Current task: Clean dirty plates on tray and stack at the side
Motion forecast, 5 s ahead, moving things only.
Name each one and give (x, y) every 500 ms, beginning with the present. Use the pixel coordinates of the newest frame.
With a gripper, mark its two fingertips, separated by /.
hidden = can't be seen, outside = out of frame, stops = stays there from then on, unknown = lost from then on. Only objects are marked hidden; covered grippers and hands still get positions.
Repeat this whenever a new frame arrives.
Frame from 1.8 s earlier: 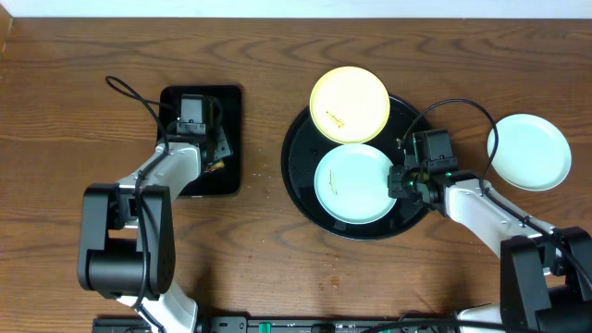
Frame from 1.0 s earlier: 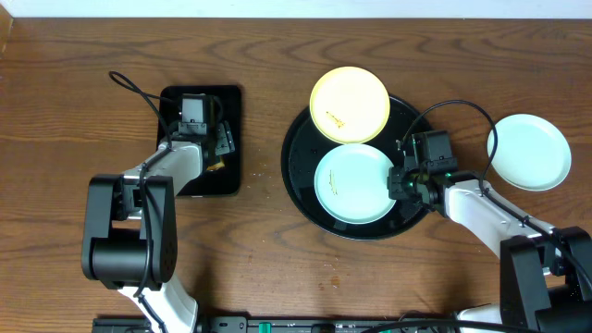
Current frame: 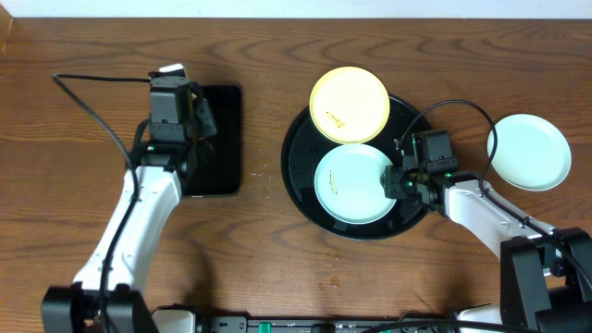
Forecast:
yellow and green sponge: (198, 131) (210, 132) (254, 141) (303, 164) (320, 172) (329, 176) (332, 180) (335, 185) (339, 199) (341, 220) (312, 162)
yellow plate: (350, 105) (350, 105) (350, 105) (350, 105) (350, 105) (350, 105) (350, 105) (350, 105) (350, 105) (336, 111) (332, 111)
robot's left gripper: (187, 106)/(189, 105) (206, 115)/(208, 115) (259, 128)/(261, 129) (317, 153)/(319, 154) (333, 161)/(335, 162) (335, 163)/(337, 164) (336, 166)/(338, 166) (340, 171)/(342, 172) (344, 197)/(345, 198) (351, 223)/(353, 223) (330, 136)/(331, 137)
robot's right gripper: (383, 180)/(401, 180) (389, 181)/(400, 181) (394, 179)/(394, 179) stops

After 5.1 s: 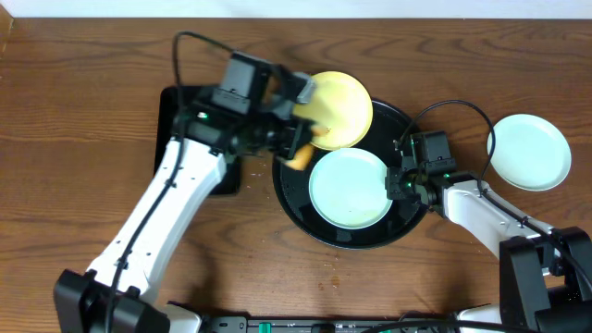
yellow and green sponge: (304, 147) (210, 158) (205, 163) stops
pale green plate: (351, 188) (351, 188) (351, 186) (355, 176) (362, 156) (369, 135) (378, 132) (388, 129) (435, 134) (506, 140) (534, 149)
robot's left gripper: (299, 133)/(301, 134) (202, 143)/(206, 143) (190, 150)/(207, 149) (179, 149)/(213, 145) stops
robot's right gripper: (388, 180)/(395, 180) (383, 178)/(399, 178) (389, 174)/(390, 174) (399, 156)/(399, 156) (421, 140)/(421, 140) (404, 138)/(404, 138) (392, 129)/(392, 129) (410, 120)/(410, 120) (459, 116)/(459, 116) (566, 149)/(566, 149) (511, 122)/(532, 134)

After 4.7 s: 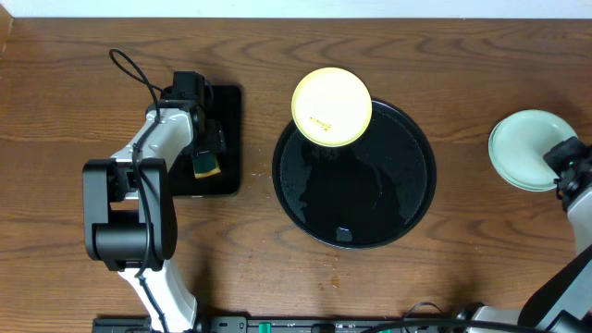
yellow plate: (331, 106) (331, 106) (331, 106) (329, 107) (337, 120) (351, 140) (356, 148) stops
robot's left gripper: (179, 149)/(213, 145) (179, 149)/(213, 145) (179, 149)/(213, 145) (179, 149)/(213, 145) (179, 149)/(213, 145) (179, 149)/(213, 145) (179, 149)/(213, 145) (179, 149)/(213, 145) (176, 148)/(216, 143) (197, 156)/(219, 153) (197, 156)/(218, 153)
robot's right gripper: (567, 147)/(576, 156) (438, 112)/(466, 116) (362, 85)/(385, 76) (362, 85)/(362, 85) (387, 115)/(387, 115) (394, 156)/(398, 157) (388, 141)/(401, 141) (390, 149)/(398, 148) (396, 154)/(396, 154) (390, 151)/(396, 151) (384, 150)/(395, 149)

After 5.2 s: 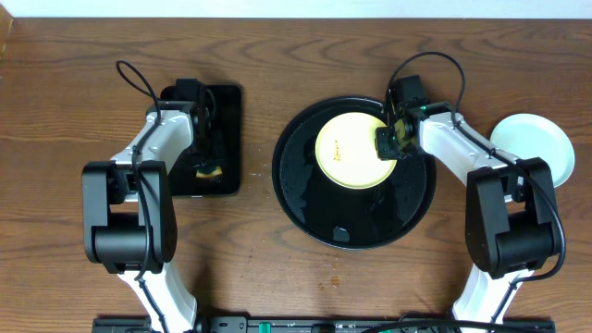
yellow and green sponge: (208, 166) (208, 168) (209, 167) (207, 151) (221, 139) (257, 135) (297, 127) (338, 118) (341, 113) (339, 112) (336, 121)
robot's left gripper: (202, 165)/(214, 163) (205, 169)/(212, 168) (202, 156)/(214, 154) (205, 146)/(207, 145) (212, 125)/(214, 125) (295, 105)/(297, 106) (331, 115)/(333, 116) (337, 109)/(338, 110) (339, 103)/(341, 104) (336, 103)/(338, 104) (332, 115)/(334, 116)
robot's right gripper: (383, 150)/(395, 149) (382, 150)/(395, 150) (385, 146)/(391, 145) (385, 145)/(385, 145) stops

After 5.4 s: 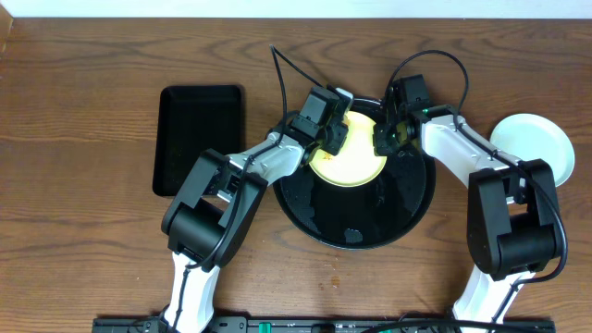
yellow and green sponge: (336, 129) (335, 137) (334, 143) (338, 154) (322, 161) (277, 160) (232, 159) (204, 160) (201, 166) stops
yellow plate: (347, 148) (347, 148) (347, 148) (347, 148) (347, 148) (346, 148) (345, 149) (346, 150) (350, 154) (358, 147) (352, 130)
robot's left gripper: (336, 127)/(338, 128) (338, 134)/(340, 135) (336, 143)/(337, 144) (340, 157)/(342, 158) (348, 172)/(349, 173) (330, 125)/(332, 126) (226, 128)/(228, 128) (194, 151)/(206, 150) (178, 153)/(212, 148) stops
robot's right gripper: (383, 145)/(383, 145) (383, 145)/(383, 145) (383, 145)/(383, 145) (383, 145)/(383, 145) (383, 145)/(383, 145) (378, 147)/(384, 147) (378, 146)/(383, 146) (381, 146)/(381, 146) (389, 146)/(389, 146) (399, 136)/(399, 136) (383, 112)/(383, 112)

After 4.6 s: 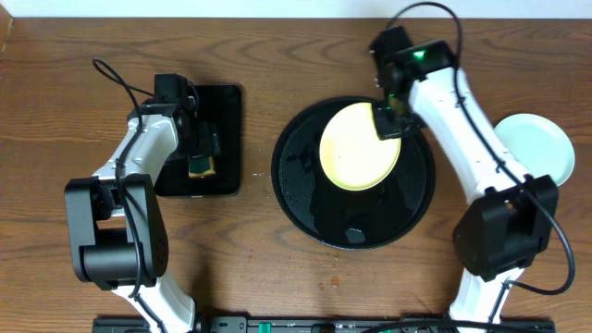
yellow plate: (360, 146) (351, 126) (347, 117) (348, 115) (350, 136) (346, 154) (342, 159) stops
robot's left gripper: (178, 153)/(212, 148) (178, 153)/(212, 148) (178, 153)/(212, 148) (178, 153)/(212, 148) (178, 153)/(212, 148) (178, 153)/(212, 148) (191, 158)/(211, 154) (191, 158)/(215, 154) (190, 151)/(215, 147) (191, 142)/(215, 138) (187, 159)/(219, 153)
robot's right gripper: (398, 131)/(398, 131) (377, 107)/(377, 107) (372, 99)/(372, 99) (372, 99)/(372, 99) (391, 116)/(391, 116) (384, 147)/(384, 147) stops

